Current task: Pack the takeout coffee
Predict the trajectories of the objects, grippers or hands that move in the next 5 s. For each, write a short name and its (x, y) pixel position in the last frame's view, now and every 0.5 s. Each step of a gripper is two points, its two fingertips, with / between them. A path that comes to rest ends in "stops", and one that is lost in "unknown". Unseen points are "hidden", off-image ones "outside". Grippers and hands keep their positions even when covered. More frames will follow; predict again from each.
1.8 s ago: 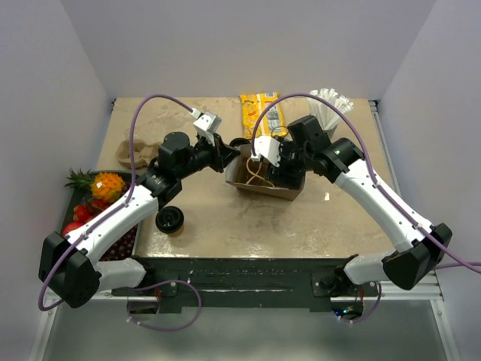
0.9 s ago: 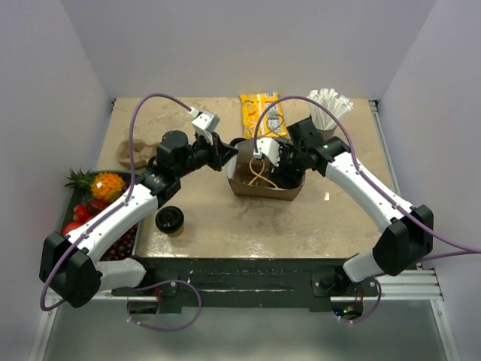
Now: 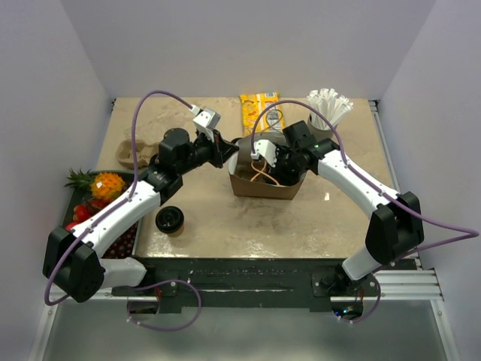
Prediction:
brown paper bag: (267, 167) (267, 167) (268, 166) (270, 165) (272, 160) stops
robot's left gripper: (238, 147)/(238, 147) (238, 145)/(238, 145) (240, 144)/(240, 144) (244, 141)/(244, 141) (242, 135)/(250, 140) (203, 88)/(227, 98) (109, 81)/(146, 86) (97, 95)/(133, 95) (104, 97)/(138, 98) (109, 101)/(141, 101) (115, 101)/(146, 102)
robot's right gripper: (276, 186)/(280, 168) (277, 187)/(281, 167) (274, 183)/(281, 158) (272, 176)/(279, 151) (269, 155)/(280, 128) (250, 155)/(258, 122) (185, 207)/(178, 180) (167, 236)/(157, 212) (168, 234)/(158, 209) (167, 232)/(159, 208) (169, 228)/(162, 204)

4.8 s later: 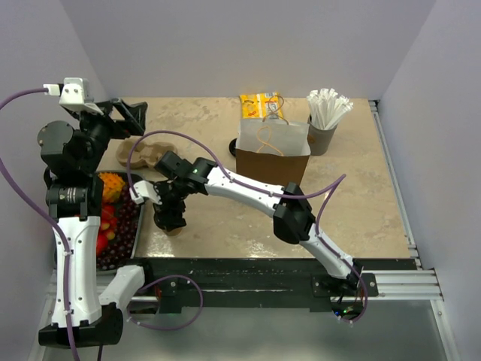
coffee cup with black lid: (168, 220) (163, 224) (161, 226) (161, 227) (160, 224) (173, 205) (233, 166) (256, 140) (259, 123) (259, 126) (260, 148)
robot's left gripper: (112, 101)/(144, 102) (117, 100)/(148, 101) (117, 100)/(147, 101) (118, 102)/(148, 103) (120, 103)/(149, 104) (138, 98)/(163, 98) (204, 112)/(222, 116) (230, 122)/(245, 126) (241, 129)/(242, 130) (240, 134)/(240, 134) (240, 138)/(240, 138)
robot's right gripper: (168, 230)/(161, 205) (167, 228)/(161, 204) (163, 229)/(156, 205) (163, 235)/(157, 212) (162, 231)/(156, 211) (175, 213)/(170, 189) (232, 177)/(233, 144) (265, 146)/(277, 116) (255, 130)/(269, 104) (255, 131)/(268, 108) (256, 155)/(267, 134)

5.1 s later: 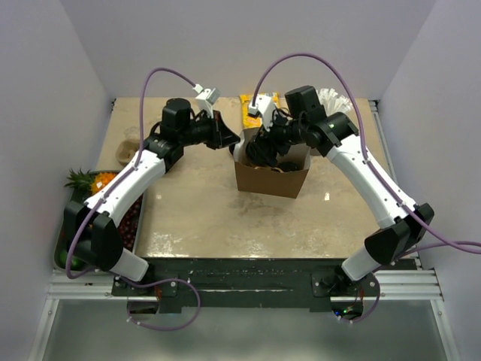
brown paper bag: (272, 162) (272, 162) (272, 162) (271, 161) (271, 158) (271, 157) (271, 158) (273, 163) (274, 174) (270, 176) (268, 177)
coffee cup with black lid: (261, 153) (261, 158) (261, 162) (261, 165) (261, 165) (261, 164) (260, 162) (259, 159) hidden hidden (254, 179)
coffee cup with black lid: (286, 174) (286, 174) (286, 174) (286, 173) (286, 171) (286, 169) (286, 168) (286, 168) hidden hidden (283, 188)
robot's left gripper: (240, 139)/(240, 139) (240, 143)/(240, 143) (240, 144)/(240, 144) (241, 142)/(241, 142) (240, 141)/(240, 141) (241, 138)/(241, 138) (240, 134)/(240, 134) (241, 134)/(241, 134) (242, 134)/(242, 134) (241, 134)/(242, 134) (229, 108)/(242, 116)
robot's right gripper: (256, 159)/(267, 138) (254, 172)/(263, 151) (251, 175)/(258, 154) (252, 177)/(258, 156) (251, 176)/(256, 156) (252, 175)/(258, 154) (253, 174)/(260, 151) (250, 166)/(258, 143) (249, 149)/(260, 125) (255, 124)/(274, 99) (317, 104)/(337, 96)

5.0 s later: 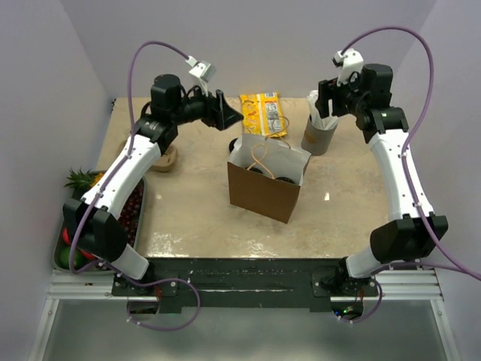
white wrapped straw: (326, 117) (326, 117) (326, 117) (328, 110) (331, 98) (335, 87) (340, 90) (345, 135) (338, 218) stops
white wrapped straw: (328, 118) (328, 118) (328, 118) (330, 111) (333, 98) (337, 88) (342, 91) (350, 133) (352, 210) stops
white wrapped straw: (327, 117) (327, 117) (327, 117) (328, 110) (332, 98) (335, 87) (341, 90) (348, 134) (346, 215) stops
robot's left gripper: (229, 108)/(242, 116) (194, 92)/(210, 100) (191, 98)/(208, 105) (191, 100)/(207, 107) (193, 103)/(209, 109) (221, 97)/(229, 110) (257, 91)/(263, 107) (255, 94)/(262, 111) (250, 108)/(257, 125) (244, 112)/(252, 128) (238, 115)/(247, 130)
robot's right gripper: (317, 104)/(338, 96) (328, 105)/(341, 102) (324, 104)/(332, 102) (328, 97)/(329, 97) (343, 73)/(343, 72) (347, 68)/(347, 67) (348, 64)/(348, 64) (354, 111)/(354, 111) (333, 181)/(343, 176) (338, 205)/(344, 199) (334, 209)/(339, 205)

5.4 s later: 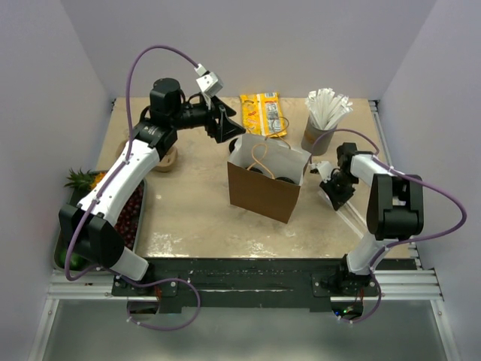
white wrapped straw: (343, 215) (328, 165) (300, 134) (272, 169) hidden hidden hidden hidden hidden hidden hidden
white wrapped straw: (356, 211) (358, 205) (358, 204) (358, 204) (358, 204) (358, 204) (358, 204) (360, 204) (363, 201) (349, 147) (306, 111)
robot's left gripper: (236, 113)/(245, 129) (236, 110)/(245, 127) (235, 109)/(245, 125) (232, 107)/(242, 123) (232, 108)/(242, 124) (228, 112)/(238, 127) (225, 113)/(236, 127) (225, 113)/(237, 128) (226, 115)/(237, 129) (226, 108)/(238, 123) (224, 107)/(236, 122)
robot's right gripper: (335, 209)/(336, 208) (333, 148)/(333, 148) (299, 112)/(299, 112) (295, 127)/(302, 120) (337, 185)/(340, 178) (346, 195)/(347, 191) (348, 201)/(349, 197) (350, 200)/(350, 196) (350, 200)/(350, 199) (347, 130)/(347, 129) (313, 96)/(314, 95)

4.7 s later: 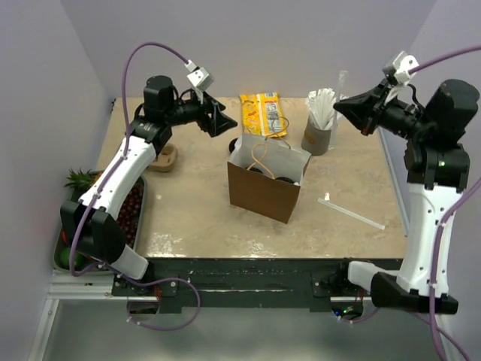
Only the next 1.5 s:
white wrapped straw: (337, 110) (293, 122) (289, 160) (291, 153)
robot's left gripper: (225, 108)/(237, 122) (223, 106)/(235, 121) (217, 100)/(231, 117) (165, 77)/(189, 86)
robot's right gripper: (336, 102)/(336, 101) (290, 108)/(291, 106) (300, 110)/(324, 94) (347, 89)/(386, 84)

